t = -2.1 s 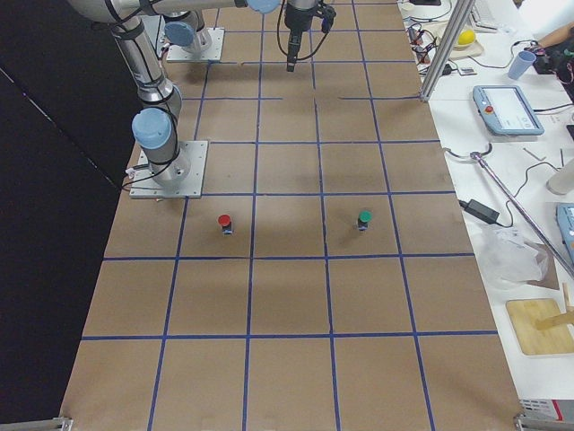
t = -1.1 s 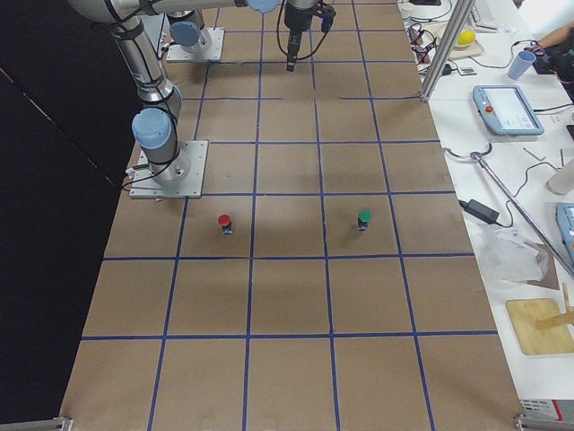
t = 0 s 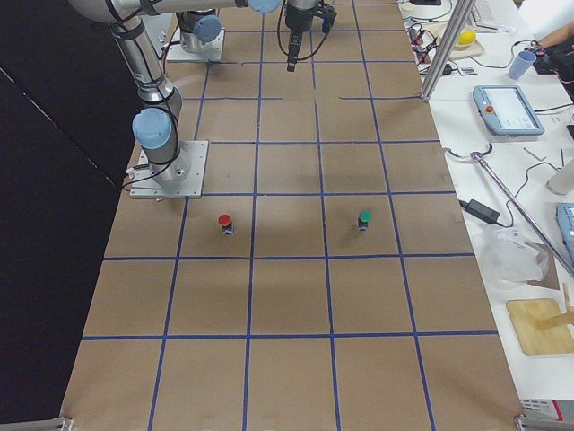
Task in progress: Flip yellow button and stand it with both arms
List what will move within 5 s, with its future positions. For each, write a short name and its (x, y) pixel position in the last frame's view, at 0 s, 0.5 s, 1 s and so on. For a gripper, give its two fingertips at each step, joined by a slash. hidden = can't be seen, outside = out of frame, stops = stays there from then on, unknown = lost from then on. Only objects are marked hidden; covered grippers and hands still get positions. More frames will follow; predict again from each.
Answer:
gripper: (291, 72)/(291, 61) (291, 72)/(291, 61) (292, 71)/(292, 61) (292, 71)/(292, 60) (293, 71)/(293, 60) (294, 73)/(294, 63) (295, 76)/(295, 66) (295, 74)/(294, 64) (293, 63)/(292, 54) (293, 52)/(292, 43) (297, 41)/(295, 33)

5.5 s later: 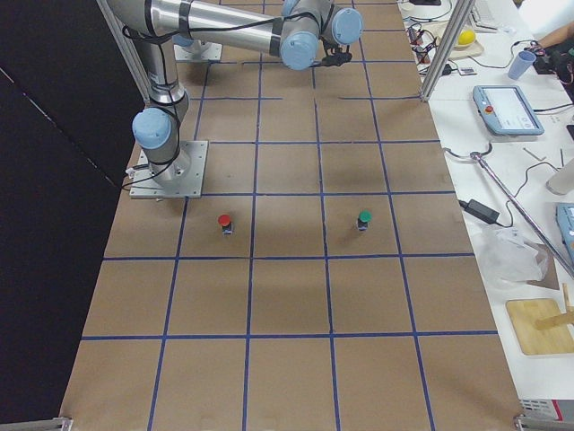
gripper: (300, 30)/(298, 22) (302, 28)/(299, 20) (304, 26)/(300, 18) (302, 24)/(298, 17) (299, 22)/(295, 16) (297, 20)/(294, 14) (295, 18)/(293, 13) (294, 16)/(292, 12) (295, 20)/(293, 17) (298, 34)/(297, 31) (302, 48)/(301, 45)

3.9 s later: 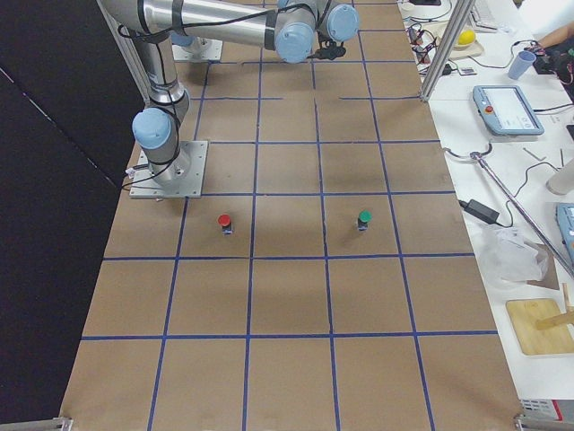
yellow push button: hidden hidden hidden hidden hidden (317, 184) (317, 205) (311, 210) (305, 213) (300, 216) (299, 217)
gripper: (294, 16)/(292, 13) (297, 30)/(296, 27) (301, 44)/(300, 41) (306, 81)/(306, 77) (314, 139)/(314, 134) (319, 185)/(319, 180) (317, 206)/(317, 202) (311, 211)/(311, 207) (305, 215)/(305, 210) (299, 218)/(300, 213) (299, 222)/(299, 213)

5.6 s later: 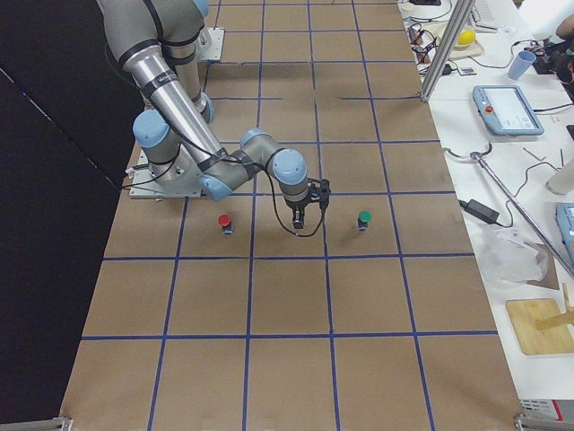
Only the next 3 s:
gripper: (298, 227)/(298, 214) (304, 202)/(304, 190) (310, 178)/(310, 166) (312, 152)/(312, 141) (303, 123)/(303, 112) (294, 94)/(293, 83) (289, 79)/(289, 68)

